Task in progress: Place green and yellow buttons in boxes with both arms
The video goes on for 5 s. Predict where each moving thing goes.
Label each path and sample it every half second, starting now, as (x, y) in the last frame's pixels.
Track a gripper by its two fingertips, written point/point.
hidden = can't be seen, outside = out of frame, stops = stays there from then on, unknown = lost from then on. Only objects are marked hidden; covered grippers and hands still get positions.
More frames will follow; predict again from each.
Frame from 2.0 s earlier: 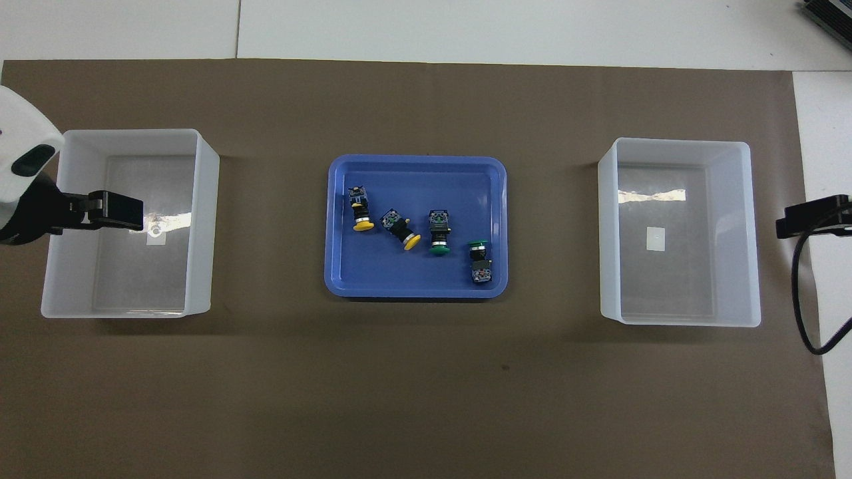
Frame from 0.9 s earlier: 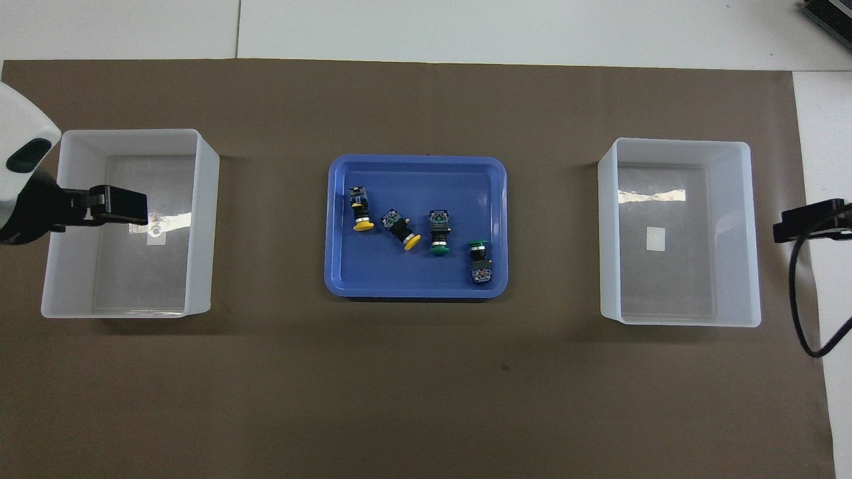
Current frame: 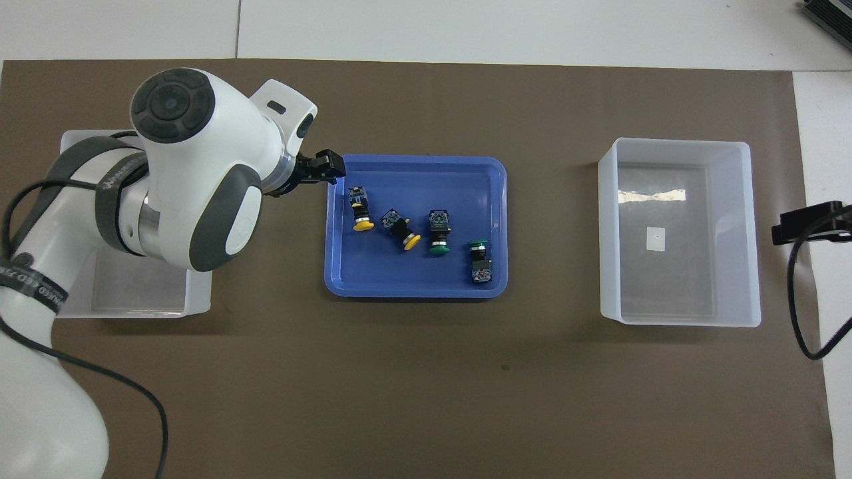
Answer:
yellow push button: (361, 209) (361, 209) (361, 209) (361, 209) (362, 209) (362, 209) (349, 187) (235, 152) (102, 153) (148, 192) (174, 206)
robot's left gripper: (330, 176)/(277, 189) (362, 172)/(320, 183) (376, 195)/(337, 204) (383, 208)/(347, 217) (374, 213)/(352, 219) (370, 214)/(355, 218) (359, 193)/(342, 197) (241, 161)/(222, 166) (109, 161)/(89, 163) (158, 201)/(141, 202) (187, 215)/(171, 216)
robot's right gripper: outside/(780, 235) outside/(780, 238) outside/(777, 243) outside/(776, 246) outside/(776, 246) outside/(776, 246) (849, 241)/(772, 239) (684, 200)/(616, 198) (524, 194)/(471, 191) (473, 206)/(425, 206) (469, 212)/(424, 212)

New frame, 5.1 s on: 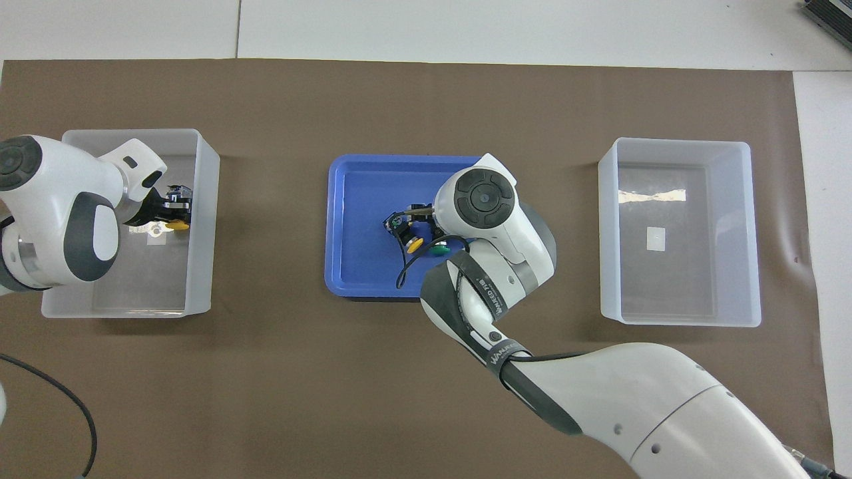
yellow push button: (403, 233) (400, 233) (395, 234) (395, 234) (395, 234) (395, 234) (395, 234) (395, 234) (395, 233) (384, 213) (335, 170)
green push button: (439, 232) (440, 233) (453, 224) (545, 196) (678, 192) (686, 217) (659, 229) (651, 232) (651, 232) (651, 232) hidden
robot's left gripper: (187, 215)/(171, 216) (187, 214)/(169, 215) (174, 192)/(136, 194) (199, 173)/(158, 174) (310, 172)/(271, 184) (384, 185)/(353, 206) (399, 213)/(373, 235) (407, 223)/(384, 244) (402, 227)/(386, 242) (394, 207)/(376, 223) (350, 162)/(329, 178)
robot's right gripper: (469, 213)/(424, 214) (461, 221)/(434, 222) (462, 213)/(439, 213) (563, 173)/(536, 171) (734, 172)/(707, 177) (705, 199)/(681, 203) (666, 216)/(642, 219) (703, 199)/(653, 204) (744, 200)/(682, 200) (639, 199)/(581, 201) (529, 205)/(480, 206)

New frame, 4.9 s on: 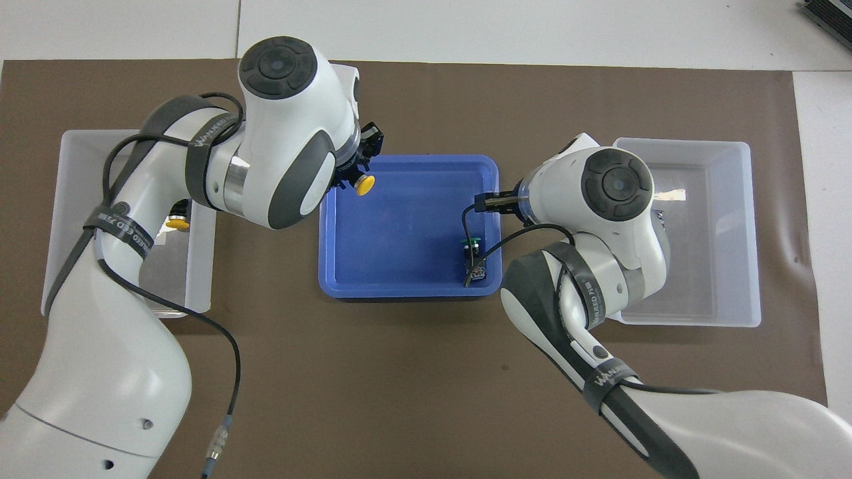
yellow push button: (355, 172) (231, 163) (116, 165) (121, 200) (124, 215) (136, 224) stops
green push button: (473, 261) (473, 261) hidden hidden hidden (545, 220) (686, 213) (684, 226) (675, 232) stops
robot's left gripper: (365, 166)/(345, 182) (241, 161)/(215, 171) (134, 163)/(105, 167) (135, 197)/(110, 199) (137, 216)/(113, 216) (150, 224)/(127, 225) (151, 225)/(128, 225) (148, 217)/(112, 217) (125, 200)/(82, 198) (136, 183)/(89, 179) (112, 183)/(58, 177)
robot's right gripper: (541, 202)/(492, 203) (495, 228)/(450, 233) (484, 241)/(449, 248) (487, 246)/(454, 252) (479, 249)/(463, 251) (545, 214)/(525, 213) (692, 205)/(673, 206) (689, 215)/(673, 218) (702, 210)/(662, 217) (738, 180)/(678, 181) (846, 201)/(768, 197)

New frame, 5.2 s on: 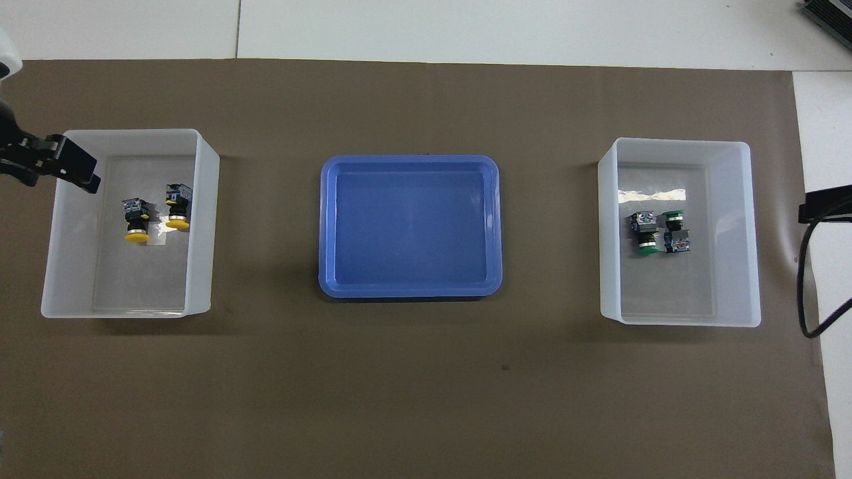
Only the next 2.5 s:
robot's left gripper: (87, 186)/(28, 180) (50, 216)/outside (97, 251)/(32, 242) (105, 258)/(34, 249) (104, 245)/(32, 235) (89, 232)/(12, 222)
robot's right gripper: outside/(809, 215) outside/(810, 217) outside/(807, 226) outside/(788, 232) stops

